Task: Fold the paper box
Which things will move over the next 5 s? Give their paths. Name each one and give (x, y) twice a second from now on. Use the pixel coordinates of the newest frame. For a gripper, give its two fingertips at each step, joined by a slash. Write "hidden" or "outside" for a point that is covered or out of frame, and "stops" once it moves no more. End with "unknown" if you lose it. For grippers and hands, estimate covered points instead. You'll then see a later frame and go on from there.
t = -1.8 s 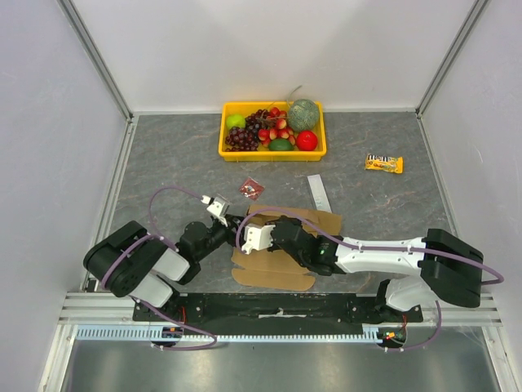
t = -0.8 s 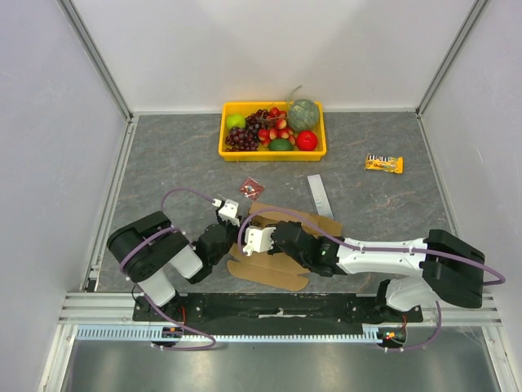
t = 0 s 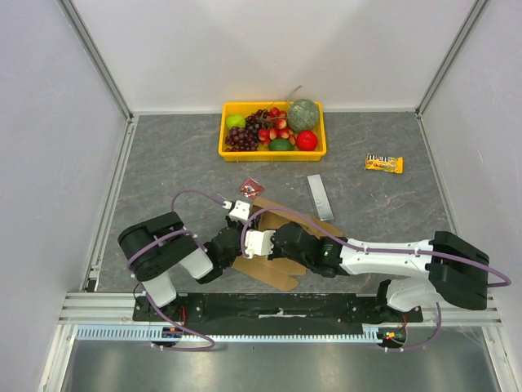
robot's left gripper: (252, 212)/(259, 215) (254, 215)/(255, 215) (255, 214)/(255, 214) (255, 215)/(255, 215) (256, 215)/(256, 215) (254, 218)/(255, 219) (253, 219)/(255, 220) (253, 220)/(256, 221) (251, 218)/(258, 221) (246, 215)/(261, 222) (245, 228)/(255, 233)
robot's right gripper: (274, 235)/(275, 231) (274, 236)/(275, 231) (267, 228)/(270, 221) (279, 195)/(279, 195) (271, 202)/(271, 202) (267, 205)/(267, 205) stops

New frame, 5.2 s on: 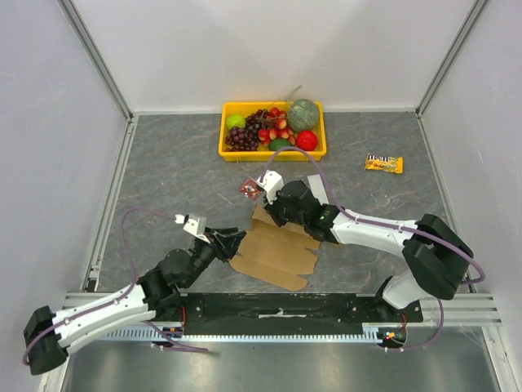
robot's left gripper: (238, 228)/(244, 231) (234, 224)/(242, 226) (253, 189)/(264, 193) (288, 184)/(294, 189) (294, 196)/(298, 200) (294, 198)/(298, 202) (284, 200)/(288, 203) (266, 201)/(271, 204) (253, 197)/(260, 201) (260, 211)/(265, 214) (260, 213)/(265, 216)
robot's right gripper: (267, 209)/(267, 209) (273, 202)/(274, 202) (314, 194)/(319, 192) (331, 217)/(341, 215) (328, 230)/(338, 228) (327, 230)/(328, 229) (323, 222)/(323, 222) (314, 209)/(315, 209) (306, 206)/(308, 205) (304, 205)/(309, 202) (307, 201)/(309, 200)

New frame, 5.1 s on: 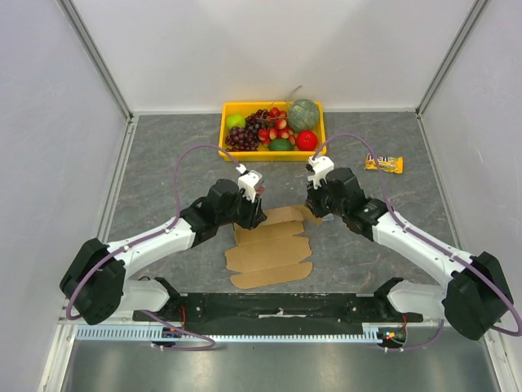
brown cardboard box blank: (270, 246) (270, 247) (265, 249) (262, 251) stops
robot's right gripper: (306, 203)/(306, 202) (297, 214)/(297, 214) (287, 219)/(287, 219) (291, 221)/(291, 221) (305, 227)/(305, 227) (301, 229)/(301, 229) (298, 230)/(298, 230) (295, 230)/(295, 230) (289, 233)/(289, 233) (283, 232)/(283, 232) (281, 236)/(281, 236)

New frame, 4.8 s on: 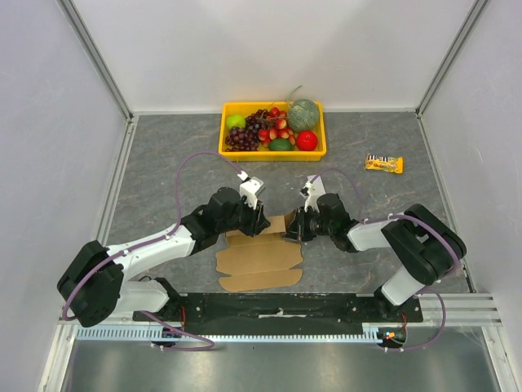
robot's right gripper: (282, 235)/(282, 235) (285, 233)/(287, 232) (297, 221)/(306, 215) (298, 214)/(309, 205) (301, 217)/(310, 208) (306, 217)/(310, 213) (306, 218)/(306, 218) (300, 224)/(300, 224) (297, 226)/(297, 226) (300, 225)/(300, 225) (300, 204)/(300, 204)

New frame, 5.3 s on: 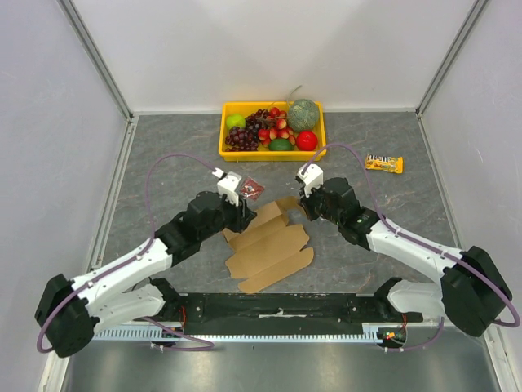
robot's left gripper: (249, 210)/(255, 212) (239, 219)/(244, 221) (240, 222)/(245, 224) (246, 221)/(250, 223) (251, 222)/(255, 224) (252, 223)/(256, 225) (252, 223)/(256, 224) stops
robot's right gripper: (298, 200)/(298, 200) (295, 201)/(295, 201) (291, 207)/(291, 207) (293, 214)/(293, 214) (296, 223)/(298, 222) (296, 211)/(305, 204) (297, 208)/(298, 207) (291, 227)/(295, 223) (285, 225)/(291, 219) (280, 228)/(285, 220) (276, 227)/(281, 220)

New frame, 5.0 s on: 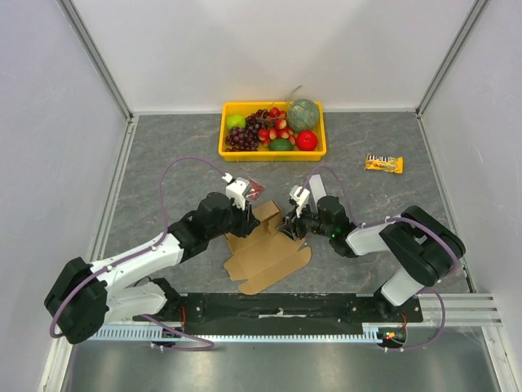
brown cardboard box blank: (264, 247) (262, 249) (259, 250) (256, 252) (253, 254) (250, 256) (247, 258) (245, 259) stops
robot's left gripper: (255, 219)/(259, 221) (255, 220)/(259, 221) (255, 219)/(258, 221) (237, 214)/(242, 216) (227, 226)/(235, 228) stops
robot's right gripper: (276, 227)/(281, 220) (272, 228)/(276, 219) (269, 229)/(273, 220) (268, 231)/(272, 222) (265, 232)/(269, 222) (258, 234)/(261, 224) (256, 239)/(259, 226) (252, 242)/(255, 225) (251, 245)/(254, 225) (247, 240)/(250, 222) (244, 238)/(247, 223)

